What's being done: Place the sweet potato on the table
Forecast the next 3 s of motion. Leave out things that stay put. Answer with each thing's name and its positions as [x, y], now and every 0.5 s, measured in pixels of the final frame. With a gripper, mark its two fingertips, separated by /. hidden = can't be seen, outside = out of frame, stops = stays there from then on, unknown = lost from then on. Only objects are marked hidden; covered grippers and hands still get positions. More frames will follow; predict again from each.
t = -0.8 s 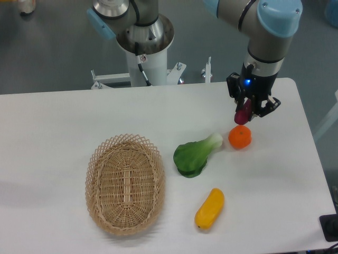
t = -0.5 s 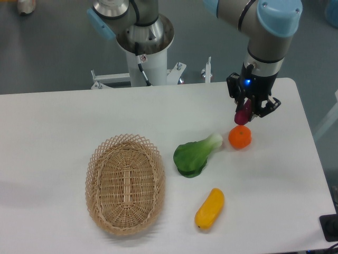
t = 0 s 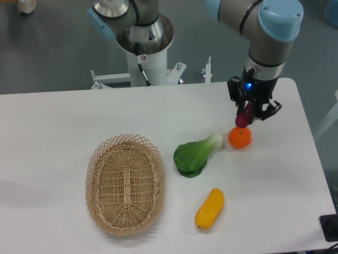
purple sweet potato: [245, 114] [247, 142] [245, 154] [242, 165] [243, 173] stops
gripper: [250, 120]/[241, 114] [252, 149]/[242, 144] [254, 173]/[246, 168] [247, 177]/[238, 172] [254, 181]/[230, 167] [273, 183]/[245, 167] [279, 160]/[252, 140]

